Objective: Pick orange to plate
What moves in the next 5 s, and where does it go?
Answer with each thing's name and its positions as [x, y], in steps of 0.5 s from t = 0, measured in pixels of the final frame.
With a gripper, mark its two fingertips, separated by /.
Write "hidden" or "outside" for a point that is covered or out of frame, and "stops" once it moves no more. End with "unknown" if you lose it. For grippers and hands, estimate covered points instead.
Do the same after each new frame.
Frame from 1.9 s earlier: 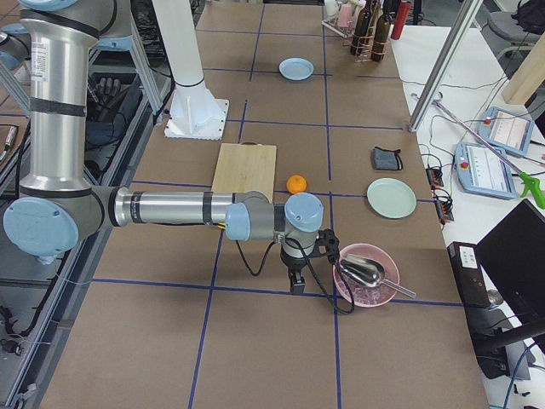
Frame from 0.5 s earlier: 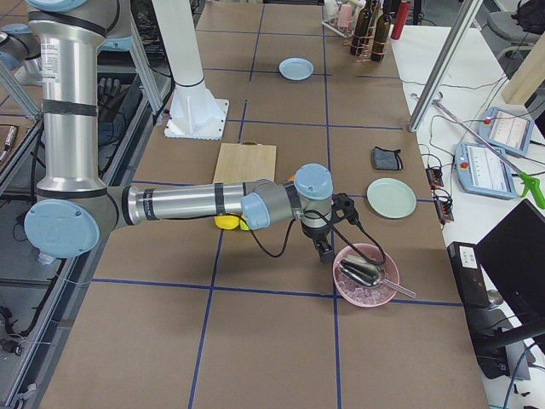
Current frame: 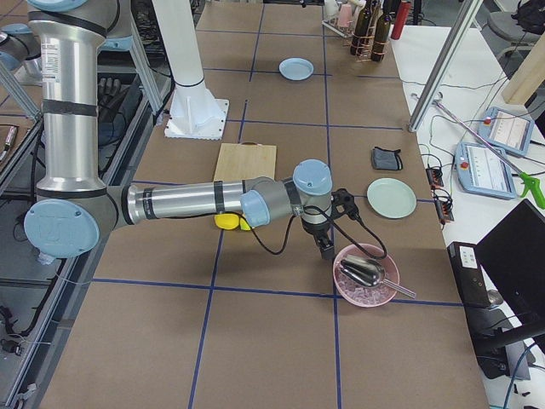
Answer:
light blue plate: [296, 69] [296, 69] [296, 69] [298, 71] [306, 78] [313, 85] [318, 96] [309, 110] [301, 123] stops
robot's left gripper: [312, 6]/[303, 11] [304, 36]/[301, 40] [297, 56]/[297, 59] [297, 62]/[297, 64] [299, 64]/[299, 64] [310, 75]/[310, 75] [316, 92]/[316, 92] [302, 108]/[302, 108] [301, 109]/[301, 110] [303, 98]/[301, 104] [318, 62]/[312, 70]

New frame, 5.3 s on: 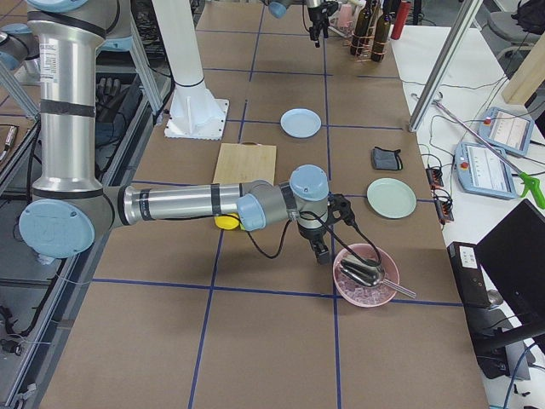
orange fruit: hidden hidden hidden hidden hidden [296, 185] [296, 185] [297, 182] [299, 167] [302, 153] [304, 140]
robot's left gripper: [325, 40]/[317, 48] [318, 12]/[310, 20] outside/[300, 6] outside/[297, 3] stops
robot's right gripper: [309, 235]/[321, 260] [309, 235]/[321, 260] [309, 234]/[322, 258] [314, 212]/[328, 234] [314, 174]/[323, 193] [305, 162]/[312, 179] [300, 171]/[305, 188] [296, 174]/[301, 191] [294, 178]/[299, 194] [295, 173]/[300, 186] [303, 127]/[305, 139]

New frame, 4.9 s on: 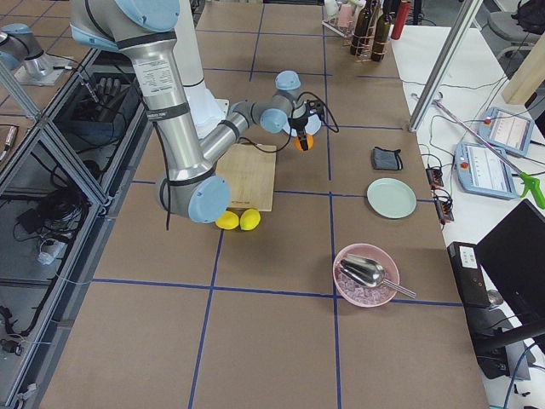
orange fruit: [304, 141] [303, 133] [301, 125] stops
robot's right gripper: [302, 138]/[305, 151] [302, 110]/[303, 121] [301, 117]/[302, 127] [300, 115]/[301, 127] [311, 112]/[313, 126] [331, 145]/[340, 159] [336, 205]/[350, 224] [309, 266]/[319, 291] [303, 280]/[311, 307] [304, 270]/[310, 298] [305, 268]/[311, 296]

